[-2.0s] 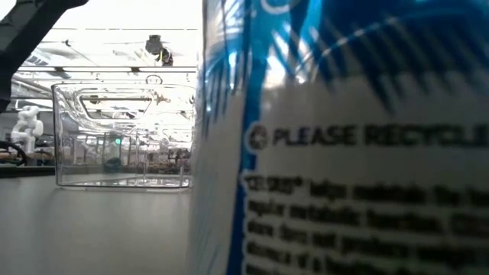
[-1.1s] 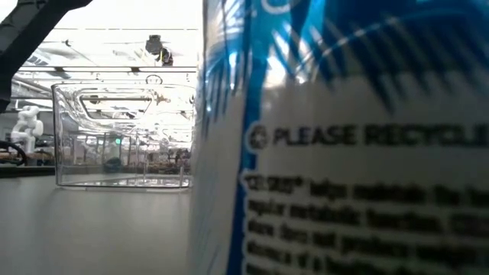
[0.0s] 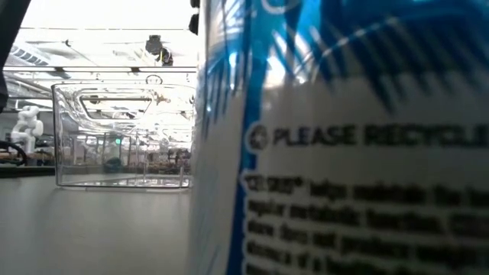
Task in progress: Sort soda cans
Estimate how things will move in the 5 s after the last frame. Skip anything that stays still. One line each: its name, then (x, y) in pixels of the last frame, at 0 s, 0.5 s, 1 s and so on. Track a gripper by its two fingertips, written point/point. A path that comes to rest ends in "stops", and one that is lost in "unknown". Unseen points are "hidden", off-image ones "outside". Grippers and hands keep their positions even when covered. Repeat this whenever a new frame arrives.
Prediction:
robot's left gripper: (219, 52)/(232, 32) (192, 10)/outside outside outside outside outside outside outside outside outside outside
robot's right gripper: (397, 22)/(406, 50) (403, 25)/(405, 50) (406, 21)/(396, 44) (406, 21)/(396, 44) (410, 14)/(398, 42) (407, 9)/(397, 40) (399, 3)/(397, 39) (396, 5)/(396, 40) (386, 10)/(389, 43) stops

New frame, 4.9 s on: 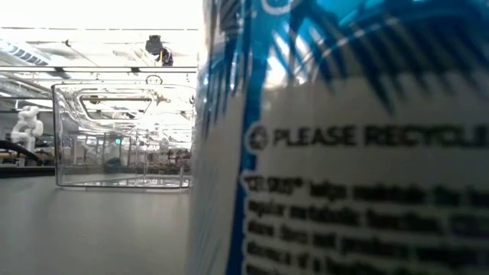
pink and white soda can: hidden hidden hidden hidden hidden hidden hidden hidden hidden (17, 35) (90, 32)
robot's left gripper: outside outside outside outside outside outside outside outside outside outside (85, 20)/outside
robot's right gripper: (386, 9)/(389, 43) (387, 9)/(390, 43) (387, 9)/(390, 43) (387, 8)/(390, 42) (385, 6)/(389, 41) (385, 6)/(388, 41) (384, 5)/(388, 41) (384, 5)/(388, 41) (382, 0)/(385, 38) stops

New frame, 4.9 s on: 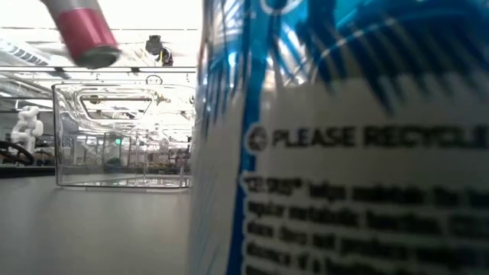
pink and white soda can: (81, 24) (125, 62) (169, 100) (190, 128) (197, 138) (199, 138) (199, 141) stops
clear plastic bin: (131, 136) (131, 136) (131, 136) (134, 136) (141, 137) stops
robot's left gripper: (64, 18)/outside (146, 52)/(167, 32) (180, 93)/(199, 81) (188, 118)/(210, 111) (193, 123)/(215, 119) (196, 123)/(218, 118) (196, 123)/(219, 118) (194, 123)/(221, 118) (193, 111)/(218, 103) (172, 57)/(191, 33) (100, 3)/outside
robot's right gripper: outside/(384, 37) outside/(383, 35) outside/(382, 34) outside/(382, 34) outside/(382, 34) outside/(382, 34) outside/(382, 34) outside/(382, 34) outside/(381, 33) outside/(381, 33) outside

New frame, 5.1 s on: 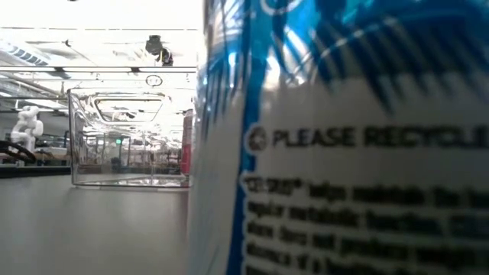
robot's left gripper: (71, 2)/outside outside outside outside outside outside outside (6, 9)/outside stops

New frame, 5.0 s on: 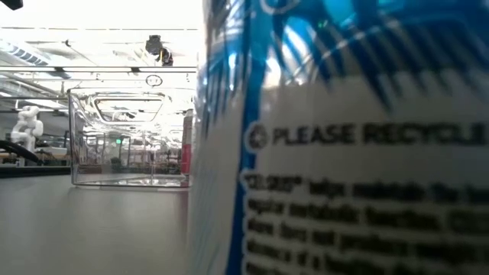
blue and white Celsius can: (344, 134) (344, 126) (216, 70) (271, 31) (317, 29) (357, 52) (385, 75) (367, 97) (349, 120) (342, 130) (342, 133)
robot's left gripper: (9, 9)/outside (9, 9)/outside (9, 9)/outside (25, 6)/outside (50, 3)/outside (64, 10)/outside (75, 15)/outside stops
robot's right gripper: outside outside outside outside outside outside/(370, 1) (371, 47)/(381, 56) (338, 88)/(352, 91) (333, 108)/(347, 109) stops

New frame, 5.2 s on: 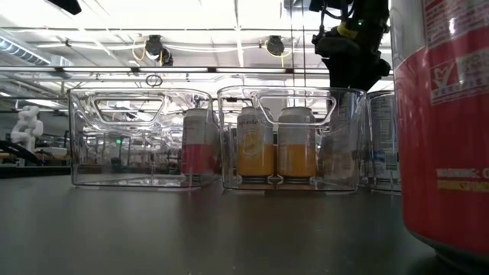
robot's left gripper: (76, 15)/outside (76, 15)/outside (76, 15)/outside (81, 11)/outside (95, 2)/outside outside outside outside outside outside outside
robot's right gripper: (332, 109)/(347, 111) (333, 110)/(347, 111) (335, 111)/(349, 111) (340, 86)/(355, 90) (351, 54)/(367, 67) (361, 24)/(370, 50) (385, 19)/(391, 50) outside/(423, 39) (451, 22)/(442, 60) (414, 24)/(407, 34) (396, 2)/(396, 3)

